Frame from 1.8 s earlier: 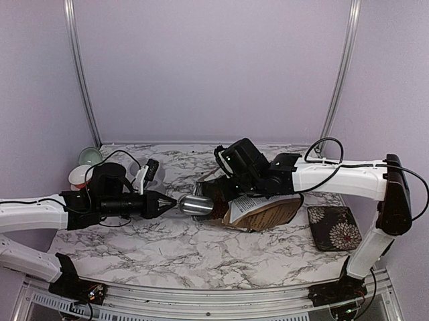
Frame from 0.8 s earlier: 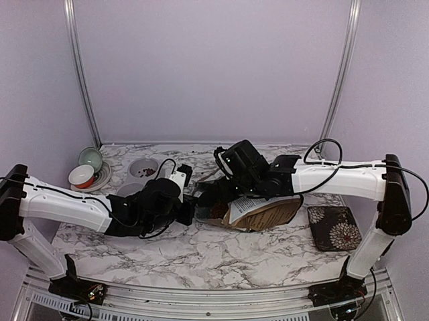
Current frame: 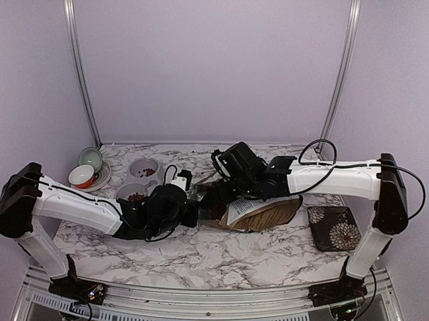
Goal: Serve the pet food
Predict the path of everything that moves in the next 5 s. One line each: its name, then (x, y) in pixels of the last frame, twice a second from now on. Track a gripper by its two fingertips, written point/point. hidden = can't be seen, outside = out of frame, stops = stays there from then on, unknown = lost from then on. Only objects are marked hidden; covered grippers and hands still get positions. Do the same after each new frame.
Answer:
metal scoop: (208, 204) (209, 207) (208, 212) (209, 216) (208, 216) (205, 215) (203, 212) (200, 207) (197, 203) (190, 201) (183, 198)
robot's left gripper: (195, 204)/(198, 204) (198, 211)/(200, 211) (198, 217)/(201, 217) (202, 222)/(204, 221) (204, 223)/(206, 223) (194, 219)/(196, 218) (189, 216)/(191, 215) (187, 212)/(188, 210) (183, 207)/(183, 205) (173, 207)/(174, 205) (167, 207)/(167, 205)

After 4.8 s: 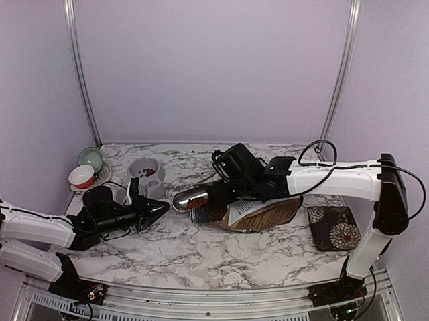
metal scoop: (185, 201) (180, 194) (175, 186) (166, 178) (153, 173) (142, 172) (136, 173) (133, 174) (131, 172) (128, 169) (126, 168)
robot's left gripper: (168, 207)/(168, 205) (166, 204)/(166, 202) (162, 201)/(162, 199) (150, 187)/(149, 185) (136, 181)/(135, 178) (128, 179)/(128, 177) (125, 181)/(125, 179) (122, 183)/(123, 181) (121, 178)/(121, 176) (118, 173)/(119, 171) (116, 172)/(117, 171)

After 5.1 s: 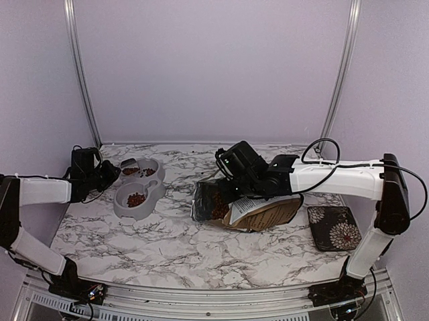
metal scoop: (127, 168) (129, 164) (126, 164) (135, 160) (154, 184) (180, 209) (192, 207) (201, 203) (205, 201) (209, 204) (210, 210)
robot's left gripper: (118, 172)/(119, 170) (120, 167)/(122, 165) (119, 167)/(121, 166) (123, 162)/(125, 161) (133, 183)/(135, 183) (161, 211)/(163, 211) (177, 207)/(179, 208) (189, 203)/(191, 204) (194, 202)/(196, 203) (199, 203)/(201, 204) (200, 214)/(203, 214)

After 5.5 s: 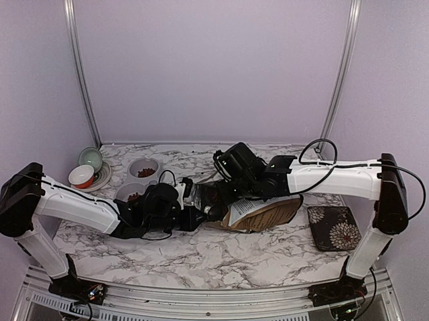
metal scoop: (210, 213) (212, 215) (213, 214) (212, 211) (206, 202) (202, 200) (199, 200) (191, 195) (182, 189) (170, 184) (154, 179)
robot's left gripper: (204, 217)/(206, 217) (206, 219)/(208, 219) (207, 218)/(209, 217) (202, 214)/(204, 212) (192, 207)/(193, 205) (186, 205)/(187, 203) (182, 203)/(183, 201) (177, 200)/(178, 198) (167, 196)/(167, 194) (153, 193)/(153, 191) (138, 187)/(137, 185)

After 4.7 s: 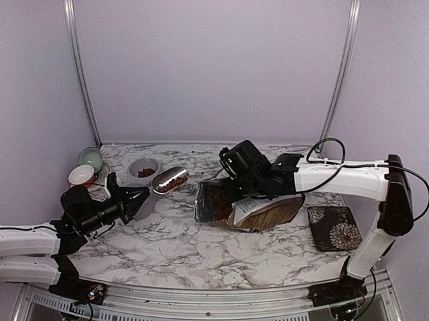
metal scoop: (165, 183) (149, 177) (136, 177) (128, 183) (123, 189) (121, 194) (117, 195) (115, 193) stops
robot's left gripper: (148, 192)/(148, 189) (134, 187)/(133, 184) (121, 189)/(121, 186) (114, 194)/(114, 192) (111, 198)/(111, 196) (109, 203)/(109, 201) (104, 201)/(105, 199) (103, 203)/(104, 201) (102, 200)/(104, 198) stops

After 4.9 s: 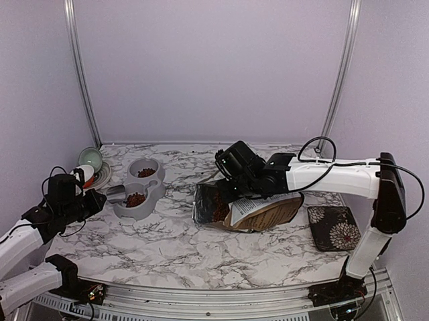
metal scoop: (114, 195) (114, 186) (135, 194) (156, 202) (171, 210) (175, 212) (175, 214) (174, 213) (171, 211) (170, 212) (166, 213)
robot's left gripper: (102, 199)/(104, 197) (102, 191)/(104, 190) (120, 193)/(121, 191) (145, 203)/(146, 202) (158, 213)/(159, 211) (163, 218)/(164, 216) (160, 225)/(163, 223) (160, 228)/(163, 225) (158, 229)/(163, 224) (152, 231)/(159, 226) (144, 229)/(153, 225)

